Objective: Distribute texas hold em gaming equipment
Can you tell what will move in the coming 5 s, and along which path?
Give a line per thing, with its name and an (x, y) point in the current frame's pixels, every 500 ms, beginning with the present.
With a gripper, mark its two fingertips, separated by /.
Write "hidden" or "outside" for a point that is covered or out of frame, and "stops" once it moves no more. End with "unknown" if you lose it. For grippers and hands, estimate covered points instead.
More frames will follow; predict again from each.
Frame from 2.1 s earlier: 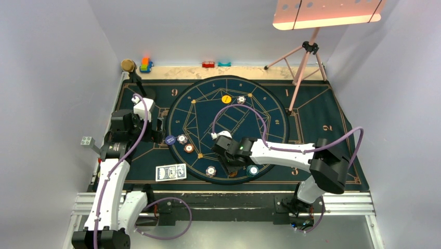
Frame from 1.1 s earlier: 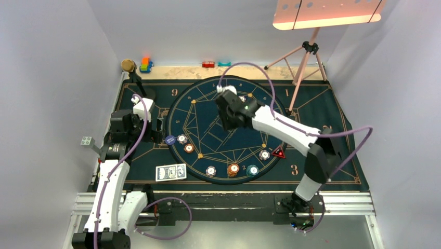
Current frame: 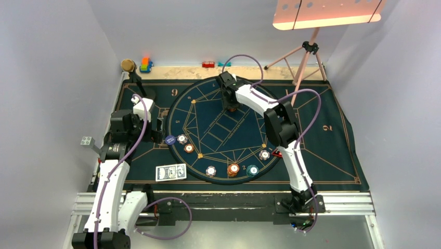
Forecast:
right gripper: (227, 110)/(238, 107) (224, 112)/(241, 108) (223, 143)/(242, 139) (221, 175)/(242, 170) (225, 177)/(242, 171) (226, 178)/(241, 173) (227, 176)/(240, 172) (228, 176)/(240, 172) (229, 169)/(241, 166) (258, 143)/(269, 141) (264, 142)/(276, 141)

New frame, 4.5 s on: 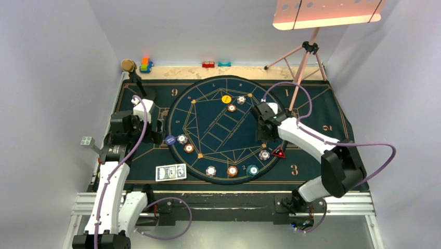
right gripper: (260, 141)/(271, 140) (264, 142)/(276, 141) (264, 143)/(280, 142) (260, 133)/(279, 136) (247, 159)/(266, 159) (244, 173)/(262, 170) (242, 174)/(260, 171) (245, 172)/(259, 170) (245, 166)/(258, 165) (224, 154)/(237, 152) (202, 158)/(214, 154)

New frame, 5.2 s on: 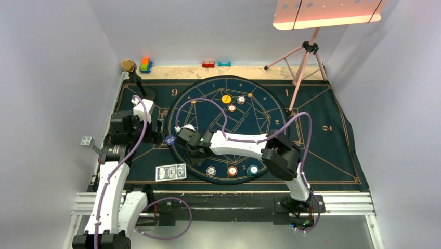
teal poker chip stack: (252, 171) (252, 171) (252, 171) (252, 171) (252, 171) (252, 171) (252, 171) (252, 171) (253, 162) (254, 138) (255, 113)
right gripper: (192, 163)/(204, 159) (191, 163)/(203, 159) (208, 159)/(222, 156) (224, 156)/(241, 153) (238, 159)/(257, 156) (243, 169)/(262, 167) (243, 171)/(261, 169) (245, 171)/(260, 169) (247, 162)/(260, 161) (249, 137)/(261, 137) (250, 113)/(262, 112)

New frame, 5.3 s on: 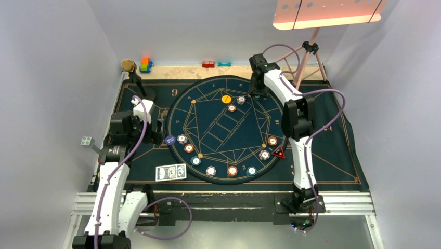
teal poker chip stack: (252, 171) (252, 171) (252, 171) (252, 171) (252, 171) (252, 171) (252, 171) (257, 169) (262, 167) (265, 166) (265, 164)
left gripper: (159, 143)/(160, 131) (159, 143)/(160, 131) (159, 143)/(160, 131) (159, 143)/(160, 131) (159, 143)/(160, 131) (159, 143)/(160, 131) (159, 143)/(160, 131) (159, 143)/(160, 131) (159, 143)/(160, 131) (159, 146)/(160, 133) (160, 165)/(167, 155)
right gripper: (251, 96)/(263, 96) (249, 96)/(261, 97) (249, 95)/(267, 97) (242, 132)/(261, 133) (241, 167)/(260, 164) (242, 174)/(260, 171) (245, 174)/(258, 173) (250, 169)/(264, 170) (256, 165)/(269, 168) (254, 161)/(273, 167) (246, 149)/(264, 154)

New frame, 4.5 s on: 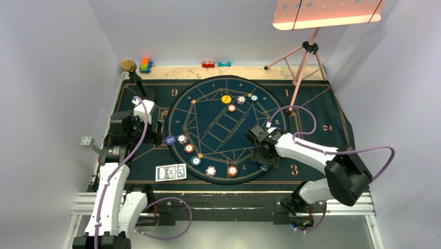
deck of playing cards: (171, 172) (171, 172) (171, 172) (171, 172) (172, 168) (177, 152) (182, 135) (181, 136) (181, 137) (182, 140) (183, 142)
left gripper: (159, 144)/(160, 132) (160, 164)/(167, 154) (167, 182)/(170, 167) (169, 181)/(171, 166) (170, 177)/(172, 162) (174, 160)/(174, 146) (179, 144)/(174, 132) (178, 146)/(173, 133) (177, 147)/(172, 135) (178, 150)/(173, 137) (179, 153)/(174, 140)
right gripper: (254, 162)/(274, 168) (246, 149)/(264, 154) (244, 148)/(262, 151) (242, 145)/(260, 148) (236, 142)/(251, 142) (215, 140)/(222, 130) (191, 139)/(197, 130) (185, 140)/(189, 131) (182, 138)/(185, 131) stops

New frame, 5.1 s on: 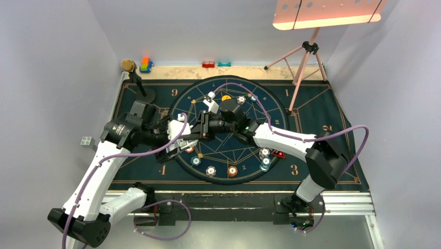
right gripper: (185, 140)/(187, 133) (185, 138)/(186, 132) (185, 136)/(186, 130) (185, 136)/(187, 128) (188, 137)/(188, 124) (189, 136)/(189, 123) (182, 138)/(183, 129) (183, 141)/(184, 134) (184, 142)/(186, 136) stops

